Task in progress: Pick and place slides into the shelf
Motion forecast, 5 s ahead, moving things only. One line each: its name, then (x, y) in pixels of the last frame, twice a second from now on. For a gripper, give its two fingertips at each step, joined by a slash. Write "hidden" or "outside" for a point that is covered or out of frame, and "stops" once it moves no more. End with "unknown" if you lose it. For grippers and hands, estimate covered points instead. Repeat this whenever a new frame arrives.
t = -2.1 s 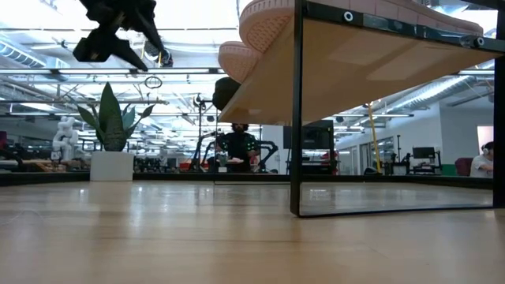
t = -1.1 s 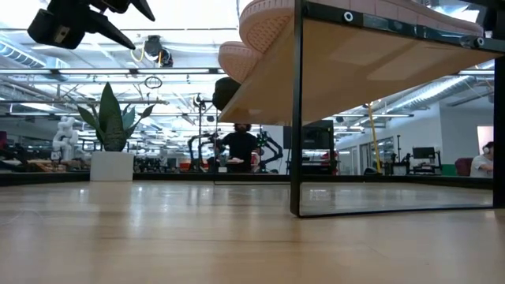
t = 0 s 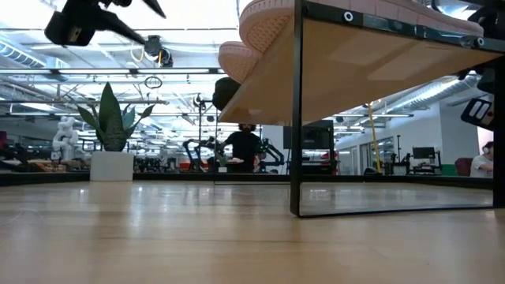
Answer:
wooden shelf with black metal frame: (352, 99) (352, 99) (352, 99) (352, 99) (351, 99) (351, 101) (347, 104) (343, 106) (340, 107) (330, 107) (314, 106)
pink slide: (355, 16) (355, 16) (355, 16) (355, 16) (355, 17) (355, 20) (353, 29) (348, 33) (342, 37) (331, 37) (310, 33)
pink slide: (312, 57) (312, 57) (312, 57) (312, 57) (312, 58) (313, 60) (313, 64) (310, 66) (307, 68) (298, 68) (284, 66)
robot's left gripper: (146, 46)/(162, 22) outside (236, 91)/(263, 32) (282, 121)/(315, 76) (279, 130)/(310, 96) (288, 120)/(318, 86) (294, 123)/(323, 93) (303, 123)/(314, 113) (296, 131)/(308, 121) (270, 133)/(281, 125) (220, 135)/(230, 128)
robot's right gripper: outside outside/(503, 81) (500, 58)/(492, 73) (499, 57)/(492, 72) (499, 58)/(492, 72) (499, 58)/(492, 73) (492, 61)/(486, 75) (492, 61)/(486, 75) (492, 61)/(486, 75) (492, 61)/(486, 75) (486, 63)/(480, 77)

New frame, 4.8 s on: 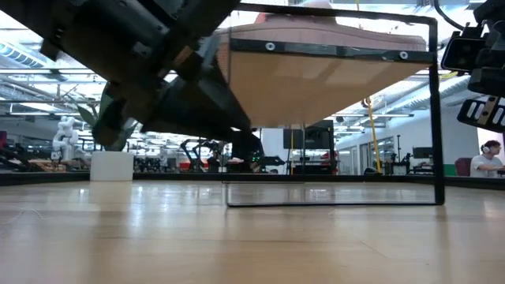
wooden shelf with black metal frame: (320, 106) (305, 106) (297, 105) (294, 105) stops
pink slide: (318, 34) (299, 31) (292, 30) (288, 30) stops
pink slide: (289, 67) (276, 65) (271, 65) stops
robot's left gripper: (237, 132)/(248, 124) (204, 141)/(214, 134) (192, 148)/(202, 142) (177, 135)/(187, 128) (142, 135)/(153, 125) outside outside outside (103, 58)/(105, 51) (137, 74)/(138, 69) (142, 77)/(143, 72)
robot's right gripper: (491, 61)/(485, 75) (485, 63)/(479, 77) (485, 63)/(479, 77) (485, 63)/(479, 77) (486, 63)/(481, 77) outside outside outside (404, 8)/(402, 15) (418, 15)/(415, 22) (407, 39)/(404, 44)

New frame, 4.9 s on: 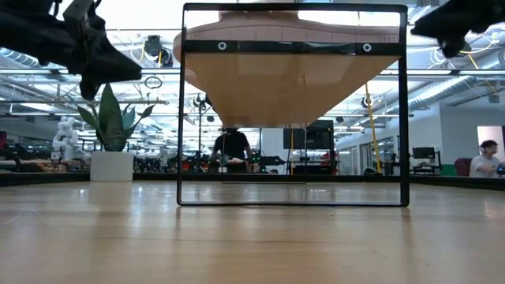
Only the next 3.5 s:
robot's left gripper: (143, 75)/(143, 70) (141, 75)/(141, 70) (137, 93)/(137, 88) (130, 115)/(131, 111) (129, 119)/(130, 115) stops
robot's right gripper: (411, 29)/(409, 35) (411, 50)/(409, 56) (400, 73)/(398, 78) (395, 102)/(393, 107) (391, 98)/(389, 103) stops

